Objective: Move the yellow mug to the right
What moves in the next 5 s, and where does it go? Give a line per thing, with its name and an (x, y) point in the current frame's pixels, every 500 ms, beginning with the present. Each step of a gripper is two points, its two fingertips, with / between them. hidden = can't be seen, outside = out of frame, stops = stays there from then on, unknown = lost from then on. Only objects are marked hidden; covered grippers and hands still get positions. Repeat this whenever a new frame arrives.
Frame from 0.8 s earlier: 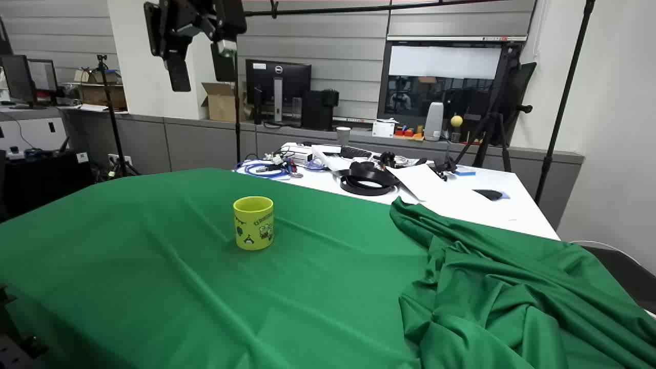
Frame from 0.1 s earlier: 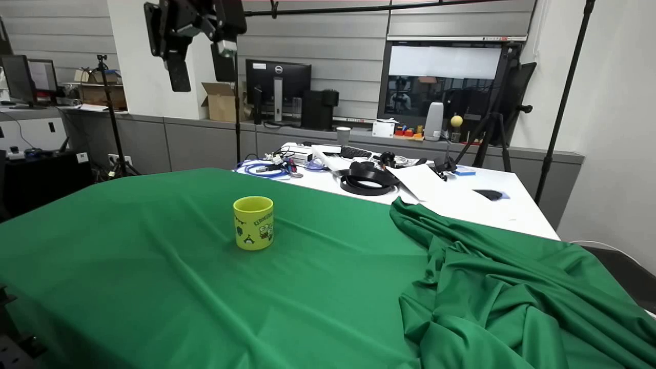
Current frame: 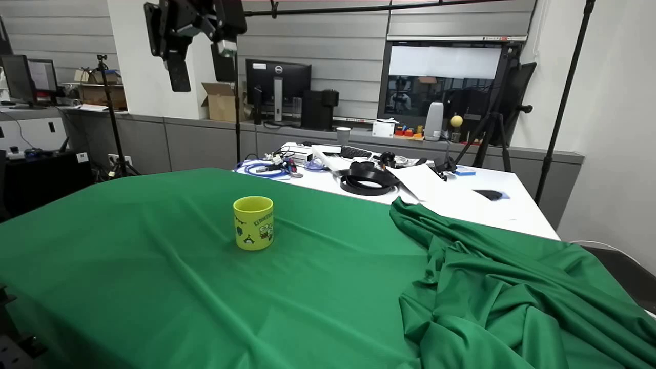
yellow mug: (253, 222) (253, 222) (253, 222) (253, 222) (253, 222) (253, 222) (251, 222) (249, 221) (259, 215) (275, 210) (298, 213)
gripper: (226, 80)/(185, 89) (239, 100)/(194, 105) (275, 138)/(230, 142) (285, 152)/(243, 154) (285, 175)/(245, 175) (289, 200)/(254, 197) (282, 214)/(255, 210) (270, 216)/(260, 213) (266, 215)/(263, 214) (288, 199)/(284, 198) (314, 211)/(310, 209)

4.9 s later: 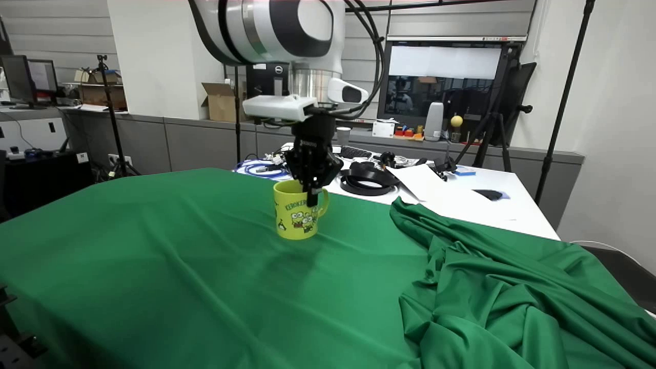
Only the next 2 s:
yellow mug: (298, 210) (294, 231) (290, 252) stops
gripper: (312, 206)/(309, 204) (310, 236)/(307, 234) (305, 250)/(302, 248) (311, 256)/(299, 249) (316, 244)/(287, 229)

